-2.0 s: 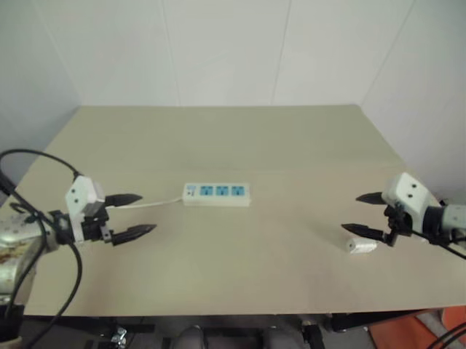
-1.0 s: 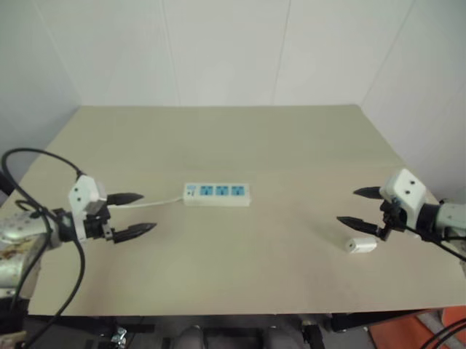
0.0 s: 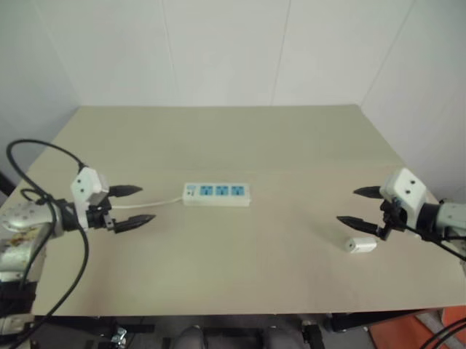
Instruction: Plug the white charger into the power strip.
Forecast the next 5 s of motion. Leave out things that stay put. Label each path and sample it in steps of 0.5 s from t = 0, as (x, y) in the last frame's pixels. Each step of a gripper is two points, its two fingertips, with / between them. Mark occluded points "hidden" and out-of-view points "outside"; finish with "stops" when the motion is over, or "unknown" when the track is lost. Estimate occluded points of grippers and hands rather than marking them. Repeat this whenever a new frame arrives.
white power strip with blue sockets: (217, 194) (218, 194) (219, 194) (219, 193) (231, 212) (233, 232) (233, 236) stops
left gripper: (143, 188)/(156, 216) (151, 178)/(166, 200) (171, 185)/(183, 203) (182, 198)/(188, 205) (195, 219)/(198, 224) (194, 240)/(196, 248) (181, 221)/(183, 246) (204, 210)/(208, 241) (213, 218)/(214, 249) (211, 224)/(214, 254) (210, 225)/(214, 252)
right gripper: (353, 191)/(336, 217) (350, 187)/(333, 213) (346, 186)/(329, 212) (349, 188)/(332, 215) (350, 189)/(333, 215) (348, 188)/(330, 214) (344, 189)/(327, 216) stops

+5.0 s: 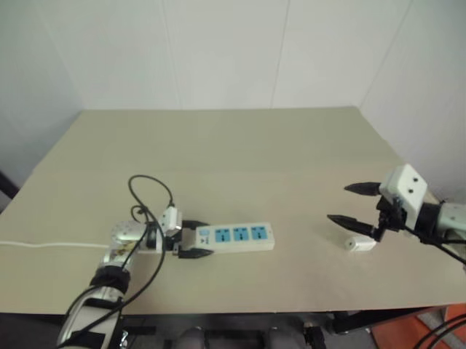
white charger: (360, 244) (362, 244) (365, 246) (363, 246) (362, 245) (307, 201) (245, 190) (226, 213) (222, 222) (221, 225) (221, 226)
right gripper: (344, 188)/(326, 215) (362, 203)/(360, 236) (361, 228)/(360, 255) (357, 234)/(357, 256) (353, 238)/(353, 254) (299, 193)/(295, 206) (240, 181)/(233, 190) (221, 204)/(216, 214) (218, 212)/(212, 222) (217, 214)/(210, 226) (217, 216)/(210, 227)

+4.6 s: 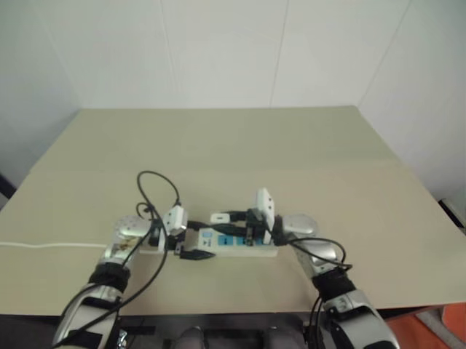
left gripper: (212, 228)/(216, 255) (212, 228)/(216, 255) (212, 228)/(216, 256) (213, 228)/(216, 256) (213, 229)/(217, 257) (214, 229)/(217, 257) (213, 230)/(216, 259) (211, 230)/(214, 262) (209, 230)/(212, 265) (185, 222)/(188, 256) (153, 212)/(158, 246)
right gripper: (216, 214)/(210, 226) (217, 216)/(211, 228) (217, 217)/(211, 229) (219, 219)/(214, 231) (220, 220)/(215, 233) (222, 220)/(217, 234) (229, 218)/(224, 235) (240, 214)/(235, 235) (250, 211)/(246, 236) (289, 203)/(283, 230) (330, 203)/(323, 230)

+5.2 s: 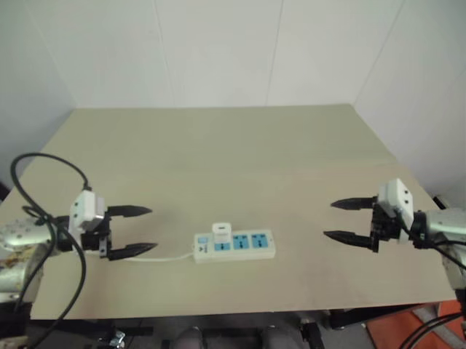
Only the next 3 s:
left gripper: (152, 211)/(158, 244) (169, 210)/(174, 244) (194, 213)/(195, 247) (209, 219)/(205, 252) (204, 223)/(200, 256) (194, 226)/(191, 260) (190, 225)/(187, 260)
right gripper: (330, 204)/(323, 233) (328, 201)/(321, 230) (322, 201)/(314, 230) (317, 201)/(309, 231) (314, 206)/(306, 236) (311, 214)/(302, 245) (309, 217)/(299, 246)

